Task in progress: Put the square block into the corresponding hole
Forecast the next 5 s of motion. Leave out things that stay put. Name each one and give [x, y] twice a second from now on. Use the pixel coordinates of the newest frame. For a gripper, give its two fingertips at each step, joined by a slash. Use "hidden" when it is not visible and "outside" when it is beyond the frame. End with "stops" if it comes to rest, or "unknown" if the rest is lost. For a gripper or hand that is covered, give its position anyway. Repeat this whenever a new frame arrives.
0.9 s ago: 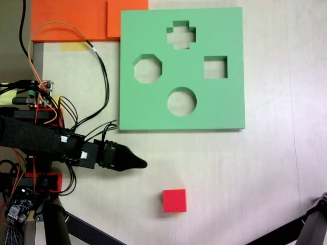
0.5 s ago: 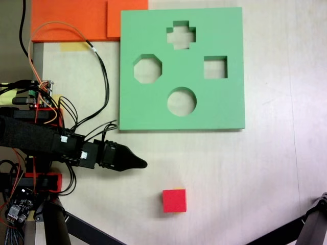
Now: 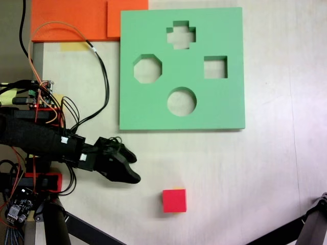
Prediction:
red square block: [175, 201] [175, 201] [175, 201] [175, 201] [175, 199] [175, 193] [176, 191] [174, 180] [173, 170] [186, 110] [205, 67]
black robot gripper: [136, 160]/[140, 179] [143, 167]/[148, 197] [157, 172]/[160, 207] [169, 177]/[171, 217] [173, 181]/[173, 219] [174, 181]/[177, 205] [173, 179]/[178, 203] [171, 169]/[175, 192] [169, 159]/[173, 182] [184, 99]/[181, 122] [203, 56]/[196, 79]

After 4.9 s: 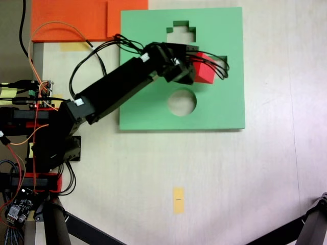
red square block: [203, 68] [213, 64] [214, 64] [215, 63] [215, 64] [216, 65] [217, 67] [217, 64] stops
black robot gripper: [202, 57]/[194, 79] [209, 53]/[204, 77] [210, 53]/[207, 76] [211, 52]/[210, 76] [212, 52]/[211, 76] [214, 54]/[214, 80] [214, 55]/[218, 89] [188, 69]/[196, 106] [165, 119]/[168, 126] [155, 134]/[157, 134] [148, 139]/[149, 139]

